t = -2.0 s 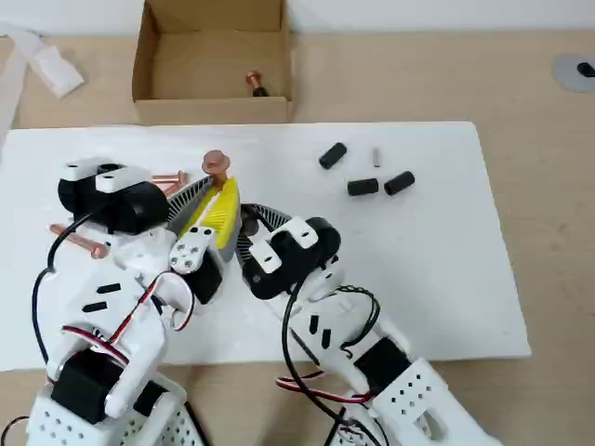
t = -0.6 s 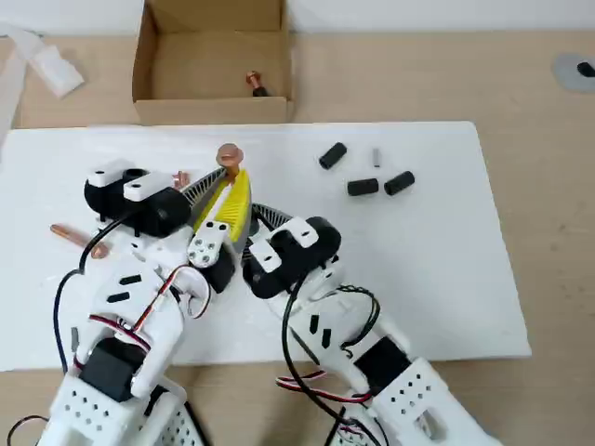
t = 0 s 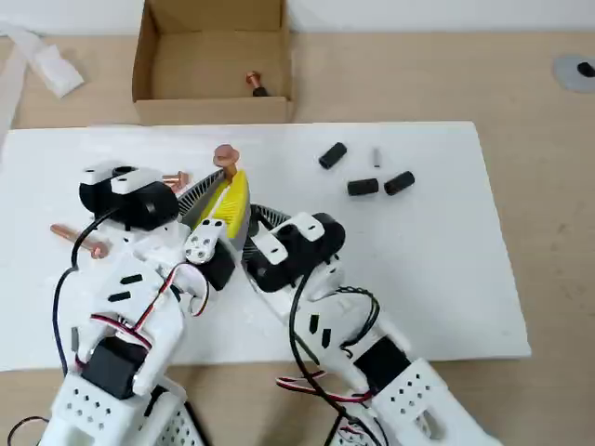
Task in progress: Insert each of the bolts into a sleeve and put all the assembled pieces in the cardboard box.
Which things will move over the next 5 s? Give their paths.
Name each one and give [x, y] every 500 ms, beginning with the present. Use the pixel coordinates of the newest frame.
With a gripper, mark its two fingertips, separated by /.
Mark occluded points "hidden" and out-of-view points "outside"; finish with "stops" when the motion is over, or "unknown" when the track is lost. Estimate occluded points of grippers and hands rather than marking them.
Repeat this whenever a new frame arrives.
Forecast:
copper bolt: [234, 178] [238, 191] [242, 204] [245, 216] [277, 185] hidden hidden hidden hidden [248, 78] [248, 78]
black sleeve: [251, 221] [251, 222] [250, 223] [250, 224] [278, 193] hidden hidden hidden hidden [232, 80] [232, 80]
left gripper: [224, 169]/[244, 171] [223, 177]/[247, 181] [221, 186]/[250, 191] [219, 194]/[254, 202] [148, 182]/[169, 184] [100, 180]/[112, 180] [98, 188]/[112, 188] [103, 195]/[121, 196] [101, 216]/[132, 222] [85, 231]/[103, 248] [80, 226]/[79, 251]
right gripper: [242, 220]/[256, 206] [242, 221]/[257, 207] [242, 221]/[258, 207] [242, 222]/[258, 207] [265, 188]/[287, 179] [259, 91]/[282, 87] [250, 49]/[272, 46] [250, 68]/[274, 65] [247, 83]/[278, 78] [260, 87]/[290, 82] [274, 91]/[303, 86]

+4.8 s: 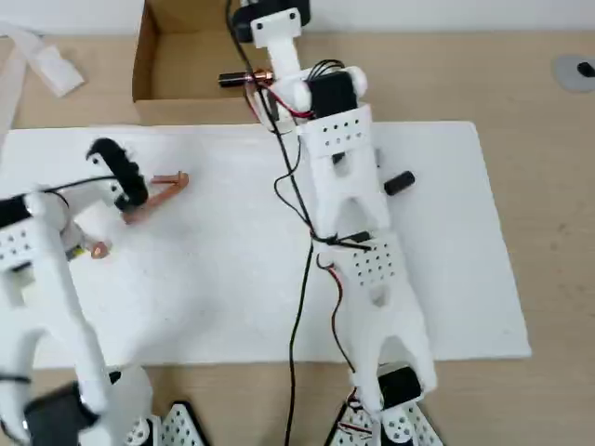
copper bolt: [80, 241] [80, 241] [84, 235] [89, 228] [88, 227] [88, 224] [92, 221] [111, 211] hidden [34, 158] [62, 183]
copper bolt: [152, 203] [152, 203] [152, 203] [152, 203] [152, 203] [152, 203] [154, 205] [169, 215] [198, 225] [225, 224] [223, 224]
left gripper: [79, 226]/[78, 253] [81, 226]/[80, 249] [83, 220]/[85, 241] [86, 214]/[92, 233] [89, 215]/[94, 232] [95, 213]/[100, 229] [105, 209]/[110, 224] [123, 185]/[127, 201] [96, 143]/[105, 155] [25, 126]/[46, 123] [54, 174]/[81, 170]
right gripper: [271, 91]/[300, 85] [278, 92]/[308, 86] [271, 94]/[300, 88] [260, 98]/[289, 91] [260, 98]/[289, 91] [260, 98]/[289, 91] [260, 98]/[289, 91] [260, 98]/[289, 91] [274, 102]/[303, 96] [340, 124]/[372, 119] [395, 168]/[414, 144]

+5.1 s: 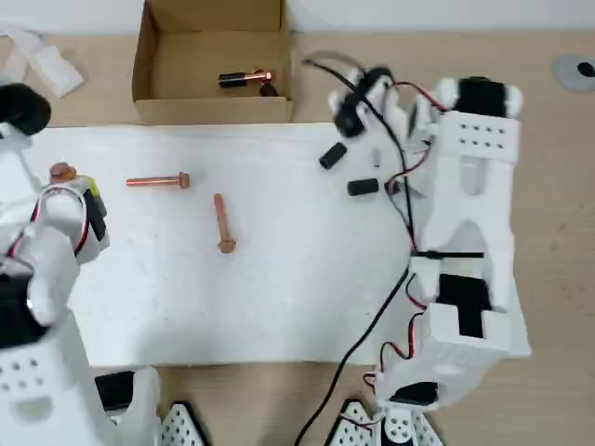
copper bolt: [67, 188] [72, 201] [72, 202] [72, 204] [73, 204] [73, 204] [75, 204] [89, 201] [119, 187] [172, 167] [220, 158]
black sleeve: [400, 183] [400, 183] [398, 182] [395, 181] [395, 173] [398, 159] hidden hidden hidden [310, 213] [300, 197]
left gripper: [59, 183]/[87, 179] [57, 195]/[83, 187] [57, 196]/[83, 188] [57, 197]/[84, 190] [58, 198]/[85, 190] [58, 198]/[85, 190] [60, 197]/[87, 190] [74, 194]/[99, 186] [104, 177]/[127, 170] [155, 154]/[178, 148] [200, 143]/[223, 140]
right gripper: [406, 177]/[422, 150] [401, 193]/[404, 164] [399, 192]/[400, 166] [396, 191]/[396, 169] [395, 185]/[395, 164] [397, 165]/[403, 145] [400, 142]/[414, 127] [385, 177]/[403, 166] [347, 211]/[369, 199] [297, 217]/[321, 202] [286, 201]/[309, 186]

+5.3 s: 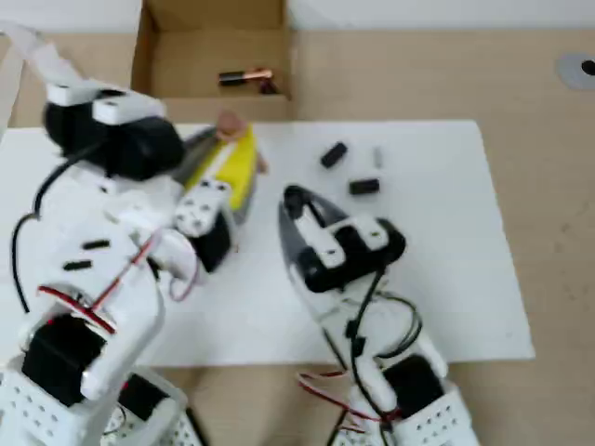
copper bolt: [246, 146] [287, 176] [288, 178] [291, 178] [288, 171] [289, 171] [288, 176] [290, 185] [293, 185] [289, 178] [286, 171]
black sleeve: [296, 202] [297, 203] [297, 203] [296, 203] [295, 204] [295, 205] [295, 206] [295, 206] [295, 200] [292, 190] [288, 179]
left gripper: [223, 129]/[248, 129] [267, 154]/[293, 159] [270, 158]/[295, 163] [275, 159]/[298, 164] [271, 150]/[295, 154] [274, 150]/[297, 155] [273, 156]/[296, 161] [274, 170]/[296, 175] [255, 173]/[276, 178] [202, 162]/[221, 166] [149, 151]/[165, 154]
right gripper: [282, 205]/[304, 190] [284, 207]/[306, 191] [284, 207]/[307, 191] [283, 207]/[306, 192] [282, 208]/[305, 191] [282, 209]/[304, 192] [282, 209]/[304, 193] [282, 210]/[304, 194] [282, 205]/[304, 189] [277, 191]/[302, 177] [272, 177]/[300, 164]

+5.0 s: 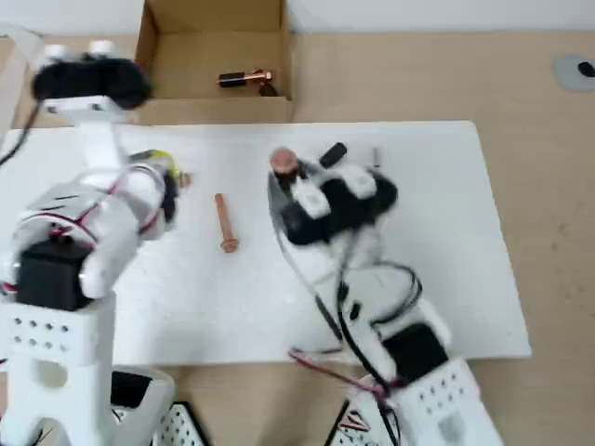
copper bolt: [286, 171] hidden hidden hidden hidden hidden [248, 79] stops
black sleeve: [288, 179] hidden hidden hidden hidden hidden [253, 91] stops
copper bolt: [159, 180] [159, 180] [159, 180] [159, 180] [159, 180] [159, 180] [159, 180] [157, 171] [154, 158] [157, 163] [160, 168]
left gripper: [149, 151]/[165, 154] [132, 185]/[152, 188] [136, 200]/[156, 203] [138, 200]/[162, 207] [148, 190]/[170, 203] [163, 173]/[179, 194] [174, 167]/[182, 196] [174, 165]/[179, 197] [174, 157]/[180, 183] [175, 158]/[179, 179] [176, 161]/[179, 177]
right gripper: [272, 177]/[300, 164] [233, 58]/[255, 50] [242, 72]/[263, 65] [244, 85]/[271, 77] [292, 93]/[321, 88] [370, 98]/[400, 99] [434, 104]/[463, 110] [441, 107]/[470, 112] [440, 107]/[470, 112] [439, 108]/[469, 112] [435, 111]/[465, 112]

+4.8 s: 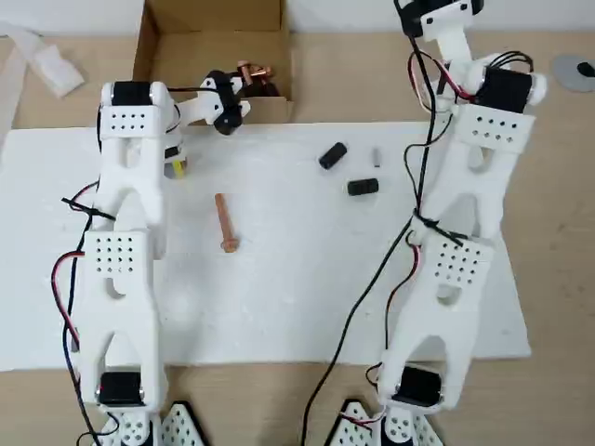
copper bolt: [158, 166] [162, 170] [157, 156] [152, 147] [142, 155] [122, 195] [125, 217] [127, 224] [130, 226] [126, 224] [125, 223]
left gripper: [175, 159]/[178, 177] [178, 162]/[182, 178] [172, 143]/[178, 157] [155, 124]/[168, 131] [130, 128]/[153, 125] [108, 186]/[132, 182] [109, 206]/[133, 202] [111, 214]/[134, 209] [115, 216]/[136, 211] [112, 214]/[134, 209] [111, 213]/[133, 208]
right gripper: [439, 108]/[469, 111] [426, 112]/[456, 111] [405, 111]/[435, 110] [390, 136]/[413, 123] [378, 177]/[387, 147] [359, 202]/[360, 171] [362, 205]/[361, 174] [363, 203]/[362, 176] [359, 199]/[359, 178] [360, 187]/[364, 167] [364, 180]/[378, 164]

